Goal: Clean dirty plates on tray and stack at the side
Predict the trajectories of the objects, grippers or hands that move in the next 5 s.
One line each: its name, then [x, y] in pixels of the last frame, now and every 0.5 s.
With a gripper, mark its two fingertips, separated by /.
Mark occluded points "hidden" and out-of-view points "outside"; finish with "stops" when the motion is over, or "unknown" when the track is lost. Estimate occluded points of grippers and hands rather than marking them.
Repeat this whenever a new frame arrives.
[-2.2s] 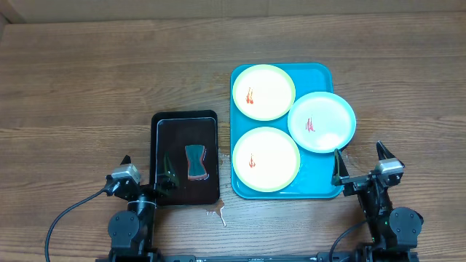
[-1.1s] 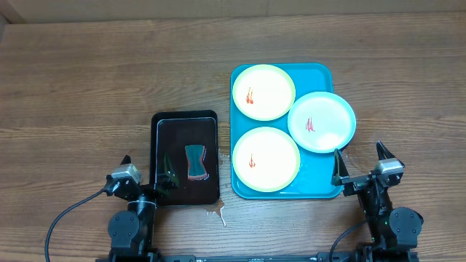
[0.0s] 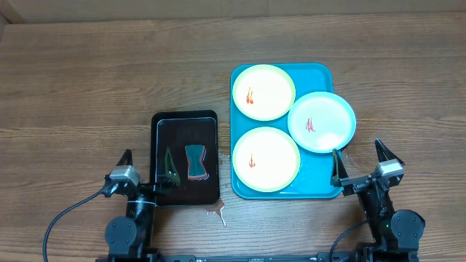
green and orange sponge: [197, 162] [197, 162] [197, 162] [197, 162] [197, 162] [197, 162] [197, 163] [194, 164] [188, 153] [209, 140] [248, 131]
robot's left gripper: [129, 152]/[164, 148] [119, 145]/[158, 137] [129, 115]/[168, 101] [152, 116]/[186, 103] [149, 126]/[185, 115] [155, 139]/[190, 130] [185, 156]/[202, 153] [195, 164]/[195, 164] [185, 141]/[185, 141] [186, 142]/[186, 142] [250, 130]/[251, 130]
robot's right gripper: [335, 150]/[375, 141] [345, 147]/[391, 133] [348, 98]/[391, 90] [306, 122]/[339, 128] [293, 158]/[310, 160] [305, 158]/[306, 158] [302, 160]/[306, 161] [302, 164]/[305, 164] [299, 164]/[304, 164] [300, 163]/[300, 163] [299, 163]/[300, 163]

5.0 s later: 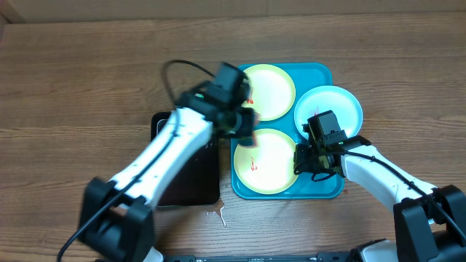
yellow plate: [267, 161] [267, 162] [267, 162] [268, 162] [268, 163] [268, 163] [268, 163] [268, 163] [268, 163] [265, 156] [259, 139]
green and orange sponge: [248, 131] [261, 152] [247, 159] [247, 160] [246, 161] [264, 154] [258, 160] [234, 152] [201, 146] [183, 161] [184, 164]
robot's left gripper: [250, 130]/[251, 130] [264, 158]/[264, 158] [244, 156]/[244, 156] [275, 157]/[276, 157] [246, 163]/[246, 163] [268, 149]/[269, 149] [260, 169]/[260, 169] [245, 152]/[245, 152] [185, 132]/[186, 132] [170, 161]/[190, 156] [141, 122]/[174, 108]
robot's right gripper: [299, 163]/[300, 163] [300, 163]/[300, 163] [300, 163]/[300, 163] [301, 165]/[301, 165] [301, 165]/[301, 165] [301, 165]/[301, 165] [301, 165]/[301, 165] [301, 165]/[301, 165] [301, 165]/[301, 165] [303, 169]/[303, 169] [294, 134]/[294, 134]

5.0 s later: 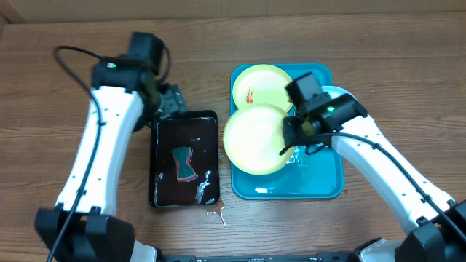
yellow plate: [259, 139] [207, 133] [199, 137] [196, 138] [194, 138] [193, 138] [191, 138] [244, 134] [333, 129] [422, 123] [399, 137]
robot's left gripper: [141, 122]/[174, 108] [101, 118]/[137, 93] stops
robot's right gripper: [294, 134]/[294, 134] [245, 123]/[245, 123] [232, 130]/[232, 130] [226, 135]/[226, 135] [224, 135]/[224, 135] [224, 134]/[224, 134] [224, 134]/[224, 134] [237, 125]/[237, 125] [368, 84]/[368, 84] [436, 156]/[436, 156] [400, 179]/[401, 179]

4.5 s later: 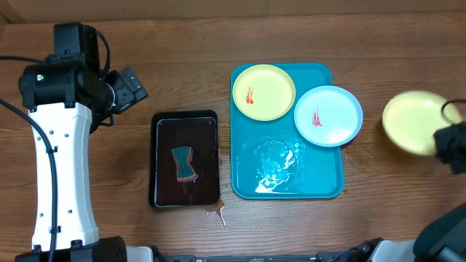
yellow plate: [422, 123] [399, 137] [380, 149] stops
light blue plate: [328, 116] [328, 116] [328, 116] [328, 116] [327, 116] [311, 129] [281, 156] stops
green and orange sponge: [184, 164] [184, 164] [184, 164] [184, 164] [184, 164] [184, 164] [184, 164] [184, 164] [185, 165] [185, 166] [179, 154]
robot's left gripper: [101, 118]/[137, 94] [101, 118]/[137, 93] [101, 118]/[137, 93] [101, 118]/[137, 94] [101, 118]/[137, 93] [101, 118]/[137, 93] [109, 119]/[143, 93] [153, 131]/[185, 120] [177, 165]/[187, 162] [183, 166]/[184, 166] [172, 140]/[172, 140]
robot's right gripper: [436, 156]/[436, 156] [400, 179]/[401, 179] [387, 140]/[399, 153] [356, 107]/[370, 114] [359, 128]/[359, 128] [344, 136]/[344, 136] [313, 159]/[317, 161] [322, 139]/[331, 142] [321, 146]/[331, 149] [326, 148]/[336, 151] [319, 151]/[329, 154]

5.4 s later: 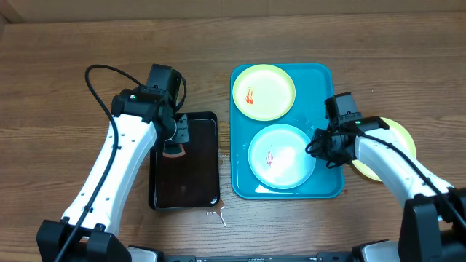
green and orange sponge: [173, 142] [210, 140] [247, 139] [276, 138] [274, 142] [273, 146] [271, 159] [260, 146] [264, 152] [272, 164] [251, 151]
robot's left gripper: [171, 139]/[172, 139] [176, 135]/[176, 135] [219, 116]/[219, 116] [277, 137]/[277, 137] [255, 143]/[255, 143] [273, 145]/[273, 145] [276, 162]/[276, 162] [252, 142]/[253, 142] [285, 150]/[285, 150] [279, 170]/[279, 170] [248, 150]/[248, 150]
robot's right gripper: [314, 151]/[324, 154] [310, 157]/[310, 157] [310, 156]/[310, 157] [310, 158]/[310, 158] stops

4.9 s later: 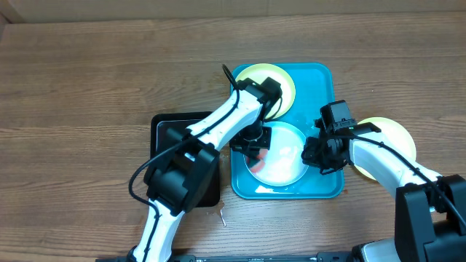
light blue plate: [277, 154] [277, 154] [277, 154] [274, 146] [267, 129] [216, 140] [203, 142] [195, 147] stops
green and orange sponge: [257, 156] [225, 130] [182, 146] [192, 167] stops
robot's left gripper: [251, 155]/[251, 155] [220, 126]/[221, 126] [181, 146]/[181, 146] [184, 167]/[194, 165] [130, 127]/[165, 110] [99, 121]/[133, 97] stops
robot's right gripper: [309, 161]/[309, 161] [309, 161]/[309, 161] [309, 160]/[309, 160] [311, 162]/[311, 162] [304, 128]/[304, 128] [248, 130]/[248, 130] [238, 133]/[238, 133] [228, 143]/[228, 143] stops

